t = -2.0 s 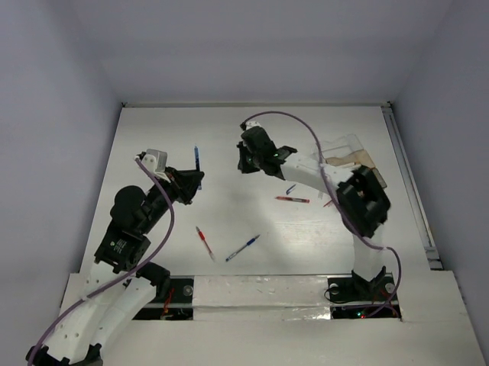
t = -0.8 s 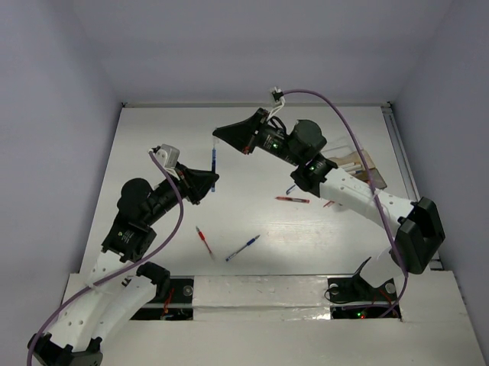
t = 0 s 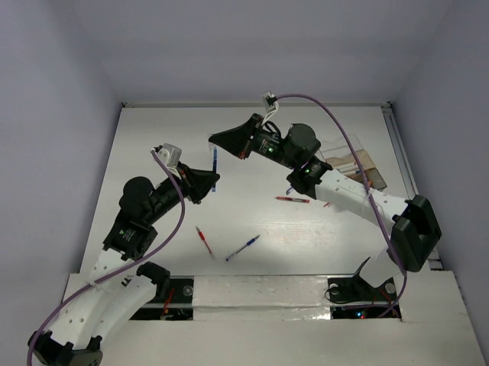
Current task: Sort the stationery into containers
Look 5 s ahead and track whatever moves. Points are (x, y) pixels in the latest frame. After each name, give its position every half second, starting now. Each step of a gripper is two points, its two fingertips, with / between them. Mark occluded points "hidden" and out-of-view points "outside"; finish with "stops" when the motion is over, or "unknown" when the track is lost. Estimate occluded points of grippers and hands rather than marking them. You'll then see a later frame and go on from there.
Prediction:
clear pen cap: (211, 143) (212, 141) (212, 140) (213, 141) (213, 142) (214, 143) (217, 143) (217, 149) (219, 147) (222, 150) (223, 148)
robot's right gripper: (211, 136)/(211, 136) (211, 134)/(211, 134) (211, 133)/(211, 133) (211, 132)/(211, 132) (212, 136)/(212, 136) (213, 138)/(213, 138) (216, 140)/(216, 140) (216, 146)/(216, 146) (217, 147)/(217, 147) (221, 151)/(221, 151) (221, 148)/(221, 148)

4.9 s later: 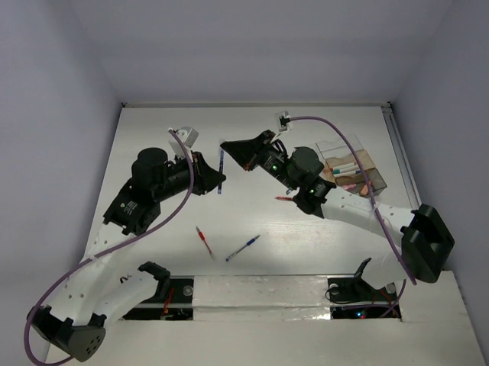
blue gel pen: (221, 170) (222, 169) (211, 151) (217, 157) (229, 167) (243, 154) (320, 141) (340, 141) (338, 149) hidden (336, 157)
clear pen cap: (222, 148) (224, 147) (208, 128) (216, 134) (229, 145) (249, 135) (333, 131) hidden hidden hidden (348, 153)
robot's left gripper: (222, 173)/(224, 173) (223, 172)/(224, 172) (211, 140)/(213, 141) (223, 165)/(224, 166) (232, 171)/(233, 172) (226, 168)/(237, 178) (205, 173)/(227, 186) (202, 175)/(225, 187) (202, 175)/(226, 187) (201, 174)/(224, 186) (189, 173)/(215, 182)
robot's right gripper: (221, 149)/(221, 149) (222, 149)/(222, 149) (228, 190)/(232, 186) (237, 171)/(242, 160) (225, 166)/(228, 161) (232, 155)/(232, 155) (327, 128)/(328, 128) (346, 138)/(346, 138) (338, 136)/(343, 145) (328, 134)/(338, 143) (243, 233)/(261, 229)

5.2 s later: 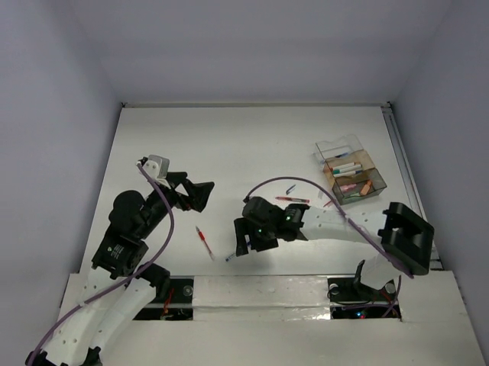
blue-grip ballpoint pen: (243, 248) (240, 243) (240, 236) (240, 228) (241, 222) (241, 222) (241, 223) (240, 222) (239, 221) (247, 218) (245, 192)
robot's left gripper: (188, 172)/(213, 182) (191, 175)/(216, 186) (192, 176)/(217, 188) (192, 176)/(217, 188) (193, 176)/(218, 188) (193, 176)/(218, 188) (193, 176)/(218, 188) (193, 176)/(218, 188) (193, 176)/(218, 188) (190, 175)/(216, 185) (211, 179)/(226, 186)
robot's right gripper: (237, 252)/(256, 249) (233, 244)/(247, 244) (236, 241)/(248, 240) (241, 232)/(261, 232) (240, 225)/(260, 224) (239, 213)/(258, 213) (237, 218)/(255, 218) (235, 219)/(255, 220) (242, 213)/(250, 213) (247, 212)/(247, 212) (240, 170)/(240, 170)

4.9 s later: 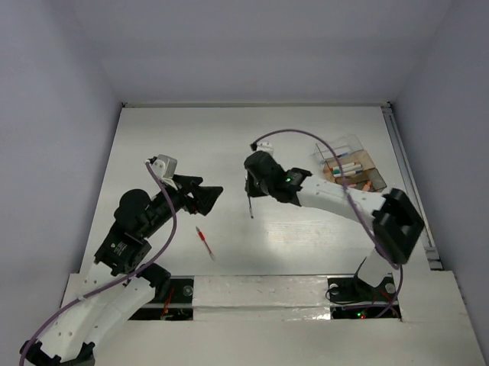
blue-grip ballpoint pen: (249, 197) (229, 169) (226, 169) (212, 165) (209, 167) (206, 170) (206, 170) (206, 170) (207, 170) (212, 171) (220, 175)
blue pen cap: hidden (291, 189) (291, 189) (291, 189) (291, 189) (291, 189) hidden (293, 186) (297, 183) (290, 140) (238, 143)
robot's left gripper: (204, 178)/(222, 186) (226, 179)/(238, 184) (230, 177)/(231, 178) (216, 173)/(218, 173) (211, 178)/(213, 179) (210, 178)/(211, 179) (209, 178)/(211, 179) (209, 178)/(211, 178) (210, 178)/(212, 178) (215, 179)/(216, 179) (221, 182)/(223, 183)
robot's right gripper: (248, 188)/(248, 188) (228, 158)/(228, 158) (224, 159)/(224, 159) (267, 150)/(276, 147) (295, 184)/(306, 177) (292, 188)/(301, 177) (290, 194)/(299, 181) (287, 189)/(292, 182) (293, 181)/(293, 181) (288, 143)/(288, 143) (239, 138)/(239, 138)

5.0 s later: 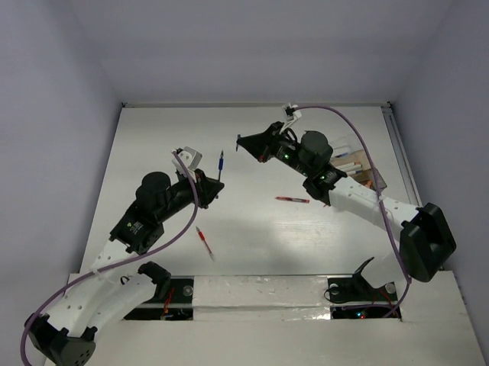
blue-grip ballpoint pen: (220, 175) (222, 175) (222, 175) (220, 175) (216, 177) (217, 186) (217, 195) (218, 187) (218, 174) (222, 173) (243, 155)
blue pen cap: (238, 143) (227, 145) (225, 147) (222, 151) (218, 157) (219, 167) (220, 177) (218, 168) (216, 156) (220, 155) (246, 136)
robot's left gripper: (221, 182)/(223, 183) (223, 183)/(225, 184) (223, 183)/(225, 184) (221, 182)/(223, 183) (218, 184)/(219, 185) (217, 193)/(218, 194) (217, 202)/(218, 203) (221, 205)/(223, 206) (221, 179)/(222, 180) (225, 182)/(227, 183) (218, 179)/(233, 189)
robot's right gripper: (239, 138)/(239, 138) (228, 140)/(228, 140) (226, 143)/(226, 143) (222, 147)/(222, 147) (217, 156)/(217, 156) (217, 168)/(217, 168) (218, 178)/(218, 178) (223, 181)/(223, 181) (229, 195)/(235, 188) (214, 172)/(220, 166) (236, 150)/(237, 150)

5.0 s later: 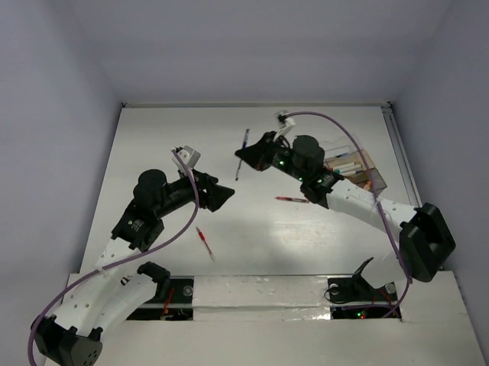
blue-grip ballpoint pen: (242, 156) (346, 137) (344, 140) (338, 149) hidden hidden (336, 150) stops
blue pen cap: (246, 136) (361, 127) hidden hidden hidden hidden (346, 147) stops
red gel pen: (293, 199) (293, 199) (293, 199) (293, 199) (293, 199) (293, 199) (293, 199) (292, 200) (277, 196) (236, 179) (218, 174)
robot's left gripper: (218, 179)/(233, 189) (211, 176)/(232, 189) (211, 176)/(232, 189) (210, 176)/(232, 189) (201, 173)/(225, 185) (196, 172)/(221, 182) (195, 171)/(221, 182) (195, 171)/(220, 181) (202, 174)/(225, 184) (212, 178)/(229, 188) (219, 180)/(222, 182)
robot's right gripper: (236, 150)/(237, 150) (343, 134)/(344, 134) (344, 135)/(345, 136) (338, 135)/(345, 145) (313, 137)/(323, 142) (304, 186)/(314, 187) (282, 195)/(296, 189) (282, 201)/(291, 195) (273, 192)/(273, 192) (227, 163)/(227, 163) (215, 168)/(215, 168)

